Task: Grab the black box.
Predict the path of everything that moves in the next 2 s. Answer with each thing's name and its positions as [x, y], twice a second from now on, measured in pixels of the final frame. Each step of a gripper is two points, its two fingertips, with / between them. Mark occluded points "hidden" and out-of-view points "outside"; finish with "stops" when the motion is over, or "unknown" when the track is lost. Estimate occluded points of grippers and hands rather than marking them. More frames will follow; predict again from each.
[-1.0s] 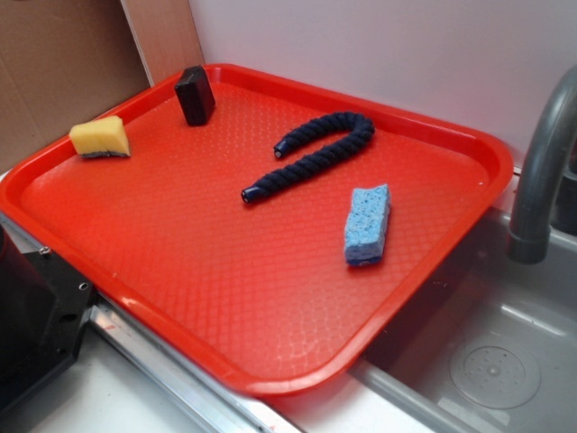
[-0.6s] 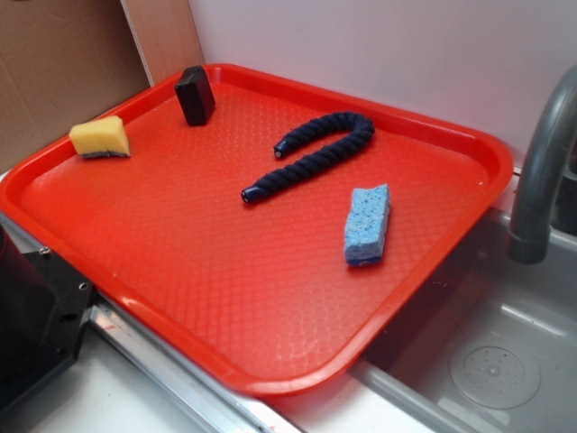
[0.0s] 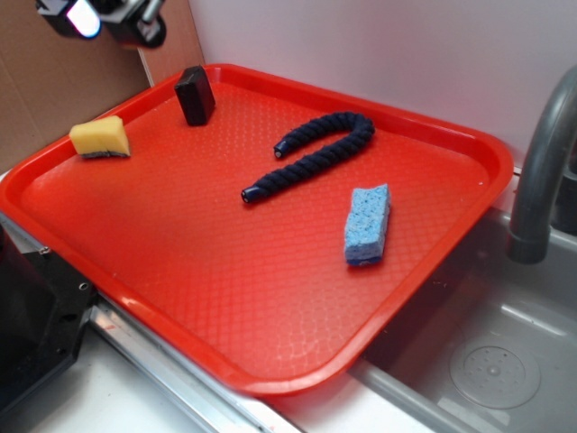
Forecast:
robot's right gripper: [97, 29]/[150, 34] [99, 22]/[152, 22] [116, 58]/[170, 50] [157, 79]/[205, 72] [186, 102]/[227, 98]

